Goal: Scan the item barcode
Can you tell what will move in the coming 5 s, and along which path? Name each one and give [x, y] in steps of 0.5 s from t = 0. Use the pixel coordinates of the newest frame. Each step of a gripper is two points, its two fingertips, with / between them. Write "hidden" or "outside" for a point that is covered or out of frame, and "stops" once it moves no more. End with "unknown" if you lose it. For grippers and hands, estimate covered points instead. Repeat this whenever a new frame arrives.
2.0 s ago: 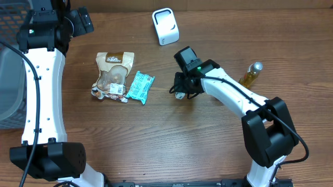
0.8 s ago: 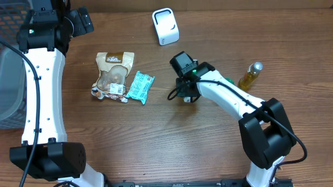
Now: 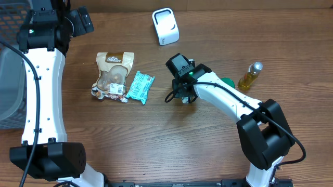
small teal tissue pack: [186, 94] [186, 94] [185, 95] [173, 96] stops
robot's right gripper: [180, 91]/[194, 89] [177, 90]/[195, 88] [173, 92]/[190, 90] [161, 92]/[177, 91] [162, 89]/[184, 89] [166, 88]/[188, 89] [171, 88]/[185, 89] [173, 88]/[186, 88] stops

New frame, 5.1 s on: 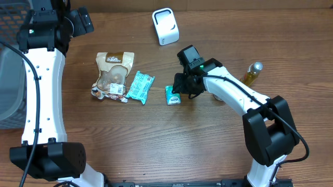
robot's right gripper: [176, 89]/[186, 89] [176, 89]/[186, 89] [179, 88]/[188, 89] [177, 92]/[184, 92] [176, 93]/[183, 93] [177, 95]/[182, 95] [177, 96]/[182, 96] [170, 99]/[177, 99] [172, 97]/[178, 98] [171, 98]/[176, 99] [173, 99]/[173, 99]

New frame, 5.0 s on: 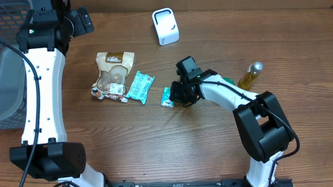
small teal tissue pack: [168, 97] [174, 82] [173, 86] [173, 86] [173, 86] [173, 86] [173, 86] [173, 86] [177, 73] [189, 40] [196, 21]
robot's right gripper: [173, 99]/[173, 99] [178, 85]/[178, 85] [177, 86]/[177, 86] [177, 87]/[177, 87] [177, 87]/[177, 87] [177, 87]/[177, 87] [177, 87]/[177, 87] [177, 87]/[177, 87] [179, 87]/[179, 87] [192, 68]/[192, 68] [191, 15]/[191, 15]

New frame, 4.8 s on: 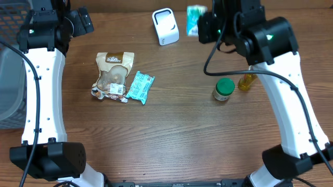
small teal tissue pack: [196, 21] hidden [166, 14] [166, 17] [168, 23] [192, 53] [199, 76] [200, 81] stops
robot's right gripper: [201, 24]/[201, 24] [175, 15]/[175, 15] [170, 17]/[170, 17] [169, 20]/[169, 20] [174, 26]/[174, 26] [198, 49]/[198, 49] [200, 80]/[205, 79] [184, 77]/[197, 76] [141, 87]/[154, 86] [132, 88]/[155, 87] [132, 88]/[155, 87]

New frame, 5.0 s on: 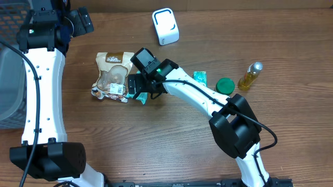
flat teal wrapped packet: [140, 87] [140, 87] [140, 87] [140, 87] [140, 87] [140, 87] [140, 87] [140, 87] [140, 87] [147, 89] [164, 92]
robot's right gripper: [132, 88]/[155, 87] [132, 88]/[155, 87] [132, 88]/[155, 87] [132, 88]/[155, 87] [132, 88]/[155, 87] [132, 88]/[155, 87] [136, 88]/[152, 88] [141, 87]/[149, 88] [143, 91]/[152, 93] [153, 96]/[153, 96] [179, 97]/[187, 95]

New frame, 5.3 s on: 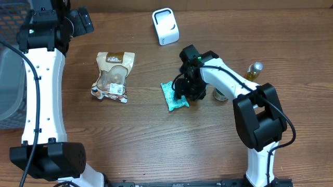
flat teal wrapped packet: [175, 95] [171, 95] [171, 95] [172, 94] [173, 94] [173, 95] [173, 95] hidden hidden [162, 94] [162, 95]
robot's right gripper: [176, 99]/[189, 100] [161, 105]/[174, 106] [161, 103]/[176, 100] [156, 99]/[171, 93] [160, 101]/[172, 96] [160, 100]/[171, 96] [162, 96]/[163, 96] [157, 80]/[157, 80] [155, 98]/[161, 91] [150, 86]/[160, 81] [164, 103]/[174, 99]

